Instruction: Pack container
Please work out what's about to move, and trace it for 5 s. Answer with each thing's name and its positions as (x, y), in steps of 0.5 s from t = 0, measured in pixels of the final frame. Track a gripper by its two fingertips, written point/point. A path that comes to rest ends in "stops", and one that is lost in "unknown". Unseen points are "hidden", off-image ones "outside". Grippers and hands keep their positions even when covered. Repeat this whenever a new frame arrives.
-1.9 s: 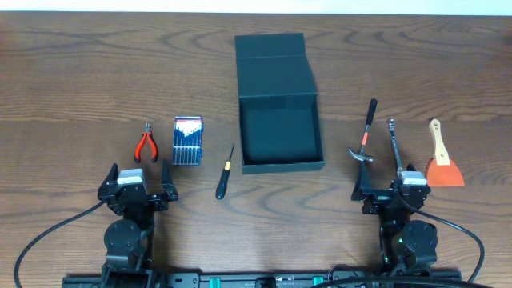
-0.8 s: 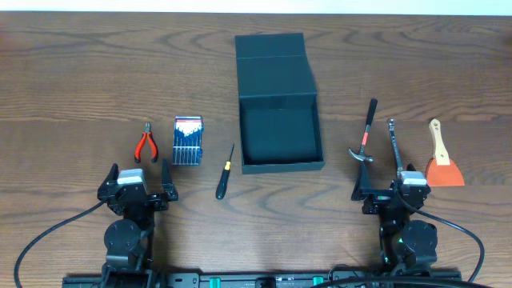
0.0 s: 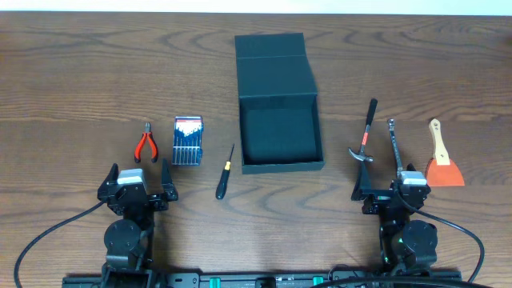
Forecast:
left gripper: (115, 164)/(165, 159) (115, 164)/(164, 159) (110, 169)/(159, 162) stops
right gripper: (362, 162)/(410, 164) (361, 162)/(409, 163) (360, 164)/(404, 166) (366, 154)/(412, 155) (366, 141)/(411, 138) (358, 142)/(400, 136) (353, 144)/(392, 136) (351, 149)/(387, 140) (349, 153)/(382, 144) (350, 155)/(379, 146) (353, 154)/(376, 147)

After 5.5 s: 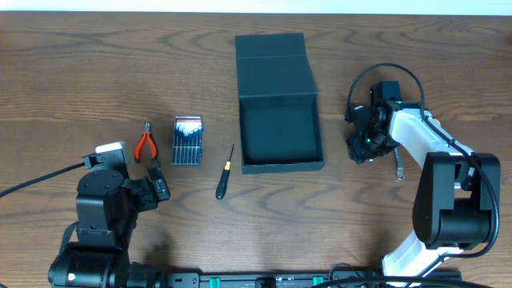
right gripper: (356, 153)/(374, 147) (359, 151)/(370, 148) (361, 151)/(368, 148) (361, 150)/(369, 148) (362, 150)/(369, 148) (362, 150)/(369, 148) (361, 148)/(368, 146) (359, 145)/(366, 143) (358, 137)/(365, 135) (356, 125)/(363, 123) (337, 125)/(344, 122)

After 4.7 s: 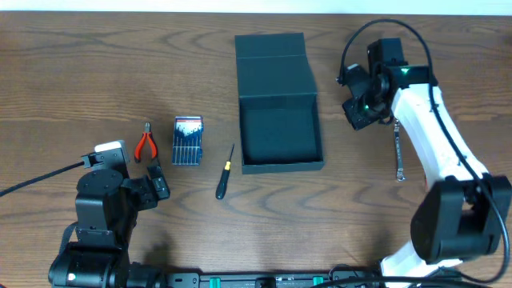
small hammer with black and red handle: hidden hidden hidden (306, 96) (297, 105) hidden hidden hidden (284, 115) stops
right gripper: (355, 119)/(362, 117) (325, 129)/(331, 126) (293, 134)/(299, 134) (275, 133)/(281, 137) (264, 136)/(270, 141) (262, 138)/(267, 143) (259, 140)/(265, 145) (258, 138)/(267, 146) (262, 131)/(275, 139) (275, 119)/(288, 121) (285, 106)/(299, 106)

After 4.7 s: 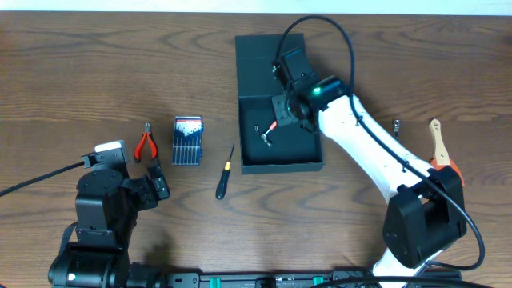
right gripper: (280, 114)/(294, 114) (288, 100)/(302, 100) (296, 85)/(311, 87) (299, 87)/(312, 88) (301, 93)/(311, 92) (303, 95)/(311, 94) (308, 95)/(315, 94) (312, 95)/(319, 94) (314, 95)/(321, 94) (314, 97)/(321, 96) (313, 103)/(320, 102)

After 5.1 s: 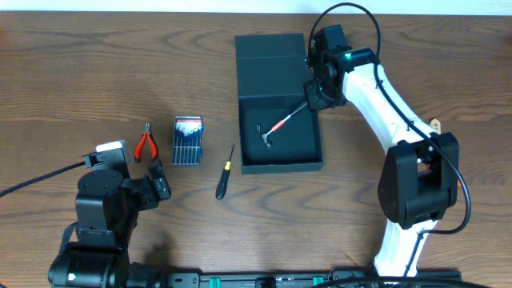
right gripper: (313, 105)/(320, 103) (313, 100)/(320, 98) (312, 97)/(320, 96) (311, 99)/(318, 97) (313, 93)/(320, 91) (313, 92)/(320, 91) (311, 99)/(317, 97) (309, 106)/(314, 103) (313, 98)/(319, 95) (367, 109)/(393, 110) (402, 128)/(442, 131)

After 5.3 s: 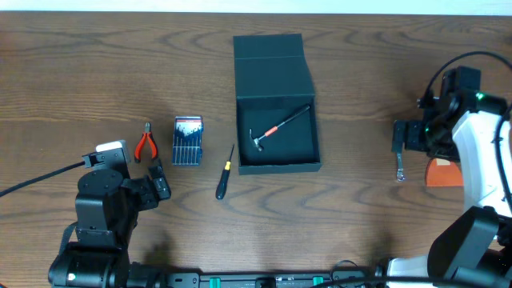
right gripper: (395, 142)/(432, 144) (389, 148)/(424, 150) (382, 154)/(417, 155) (382, 154)/(415, 155) (384, 154)/(412, 154) (388, 154)/(409, 154) (392, 153)/(406, 154) (394, 153)/(406, 153) (396, 152)/(406, 153) stops

